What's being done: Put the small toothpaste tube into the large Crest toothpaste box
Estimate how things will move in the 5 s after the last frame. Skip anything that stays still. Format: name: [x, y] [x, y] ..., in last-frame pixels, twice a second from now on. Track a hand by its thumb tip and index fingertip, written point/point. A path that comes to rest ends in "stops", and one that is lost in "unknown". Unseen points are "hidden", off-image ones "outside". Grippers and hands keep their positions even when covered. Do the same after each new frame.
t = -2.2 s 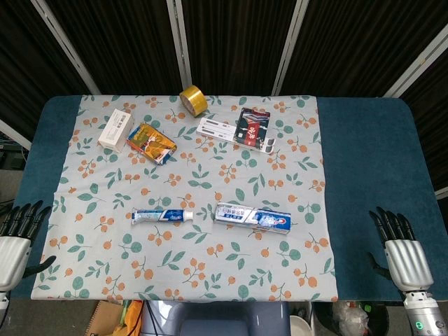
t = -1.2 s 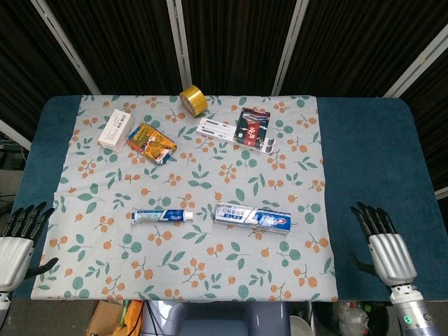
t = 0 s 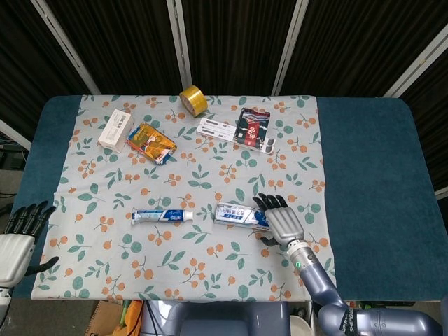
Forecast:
small toothpaste tube: [162, 216] [162, 216] [162, 216] [162, 216] [162, 216] [162, 216] [162, 216] [162, 217] [165, 220] [170, 201] [185, 182]
large Crest toothpaste box: [253, 218] [253, 218] [254, 220] [263, 220] [279, 219] [291, 219] stops
left robot hand: [58, 258]/[55, 207] [60, 258]/[57, 207] [61, 259]/[59, 207] [63, 256]/[61, 205] [82, 241]/[85, 197] [119, 227]/[127, 194] [144, 227]/[153, 200] [146, 224]/[154, 201] [150, 227]/[158, 206] [156, 204]/[166, 186] [170, 184]/[186, 168]
right robot hand: [262, 238]/[253, 197] [266, 233]/[260, 198] [264, 234]/[261, 206] [270, 233]/[270, 211] [286, 232]/[286, 210] [297, 232]/[298, 211] stops

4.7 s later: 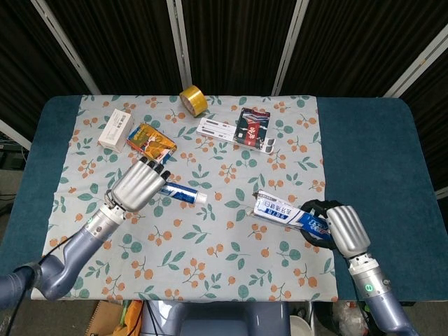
small toothpaste tube: [173, 190] [193, 176] [206, 182] [222, 186] [240, 192] [262, 198] [284, 199] [293, 186] [295, 175] [311, 159] [361, 136]
large Crest toothpaste box: [295, 218] [292, 221] [293, 221] [294, 220] [295, 220] [299, 218] [305, 211] [313, 204] [318, 198] [328, 190] [365, 168]
left robot hand: [158, 192]/[169, 174] [178, 178]/[197, 163] [193, 185]/[214, 171] [210, 189]/[231, 175] [228, 195]/[246, 181] [255, 202]/[274, 193] [290, 174]/[311, 176] [297, 161]/[321, 167] [263, 149]/[288, 155] [167, 139]/[189, 139] [81, 189]/[101, 163]
right robot hand: [301, 230]/[302, 209] [298, 233]/[299, 211] [299, 233]/[299, 211] [299, 233]/[300, 211] [299, 232]/[300, 211] [299, 228]/[303, 206] [311, 224]/[316, 199] [319, 216]/[323, 192] [322, 206]/[327, 188] [334, 195]/[339, 180] [370, 180]/[382, 161]

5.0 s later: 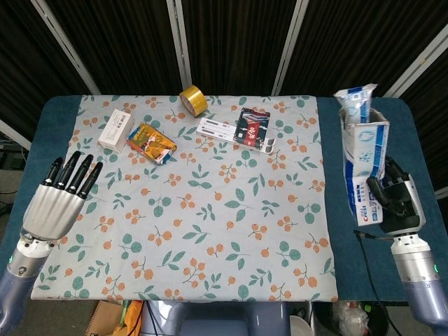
small toothpaste tube: [361, 136] [419, 131] hidden hidden hidden hidden hidden hidden hidden hidden hidden
large Crest toothpaste box: [365, 168] [414, 160] [404, 164] [380, 171] [342, 193] [305, 219] [285, 232] [274, 242] [273, 246] stops
left robot hand: [81, 189]/[101, 163] [72, 218]/[83, 189] [76, 222]/[86, 193] [77, 223]/[86, 195] [79, 224]/[88, 195] [82, 225]/[91, 196] [83, 226]/[92, 197] [83, 228]/[91, 197] [79, 233]/[82, 194] [70, 239]/[65, 194] [64, 242]/[55, 195]
right robot hand: [370, 180]/[382, 161] [422, 181]/[435, 166] [417, 179]/[428, 157] [397, 180]/[402, 156] [354, 195]/[353, 177] [309, 218]/[308, 203] [287, 230]/[287, 217] [276, 243]/[275, 218] [302, 244]/[303, 204] [359, 243]/[364, 203] [393, 242]/[400, 202]

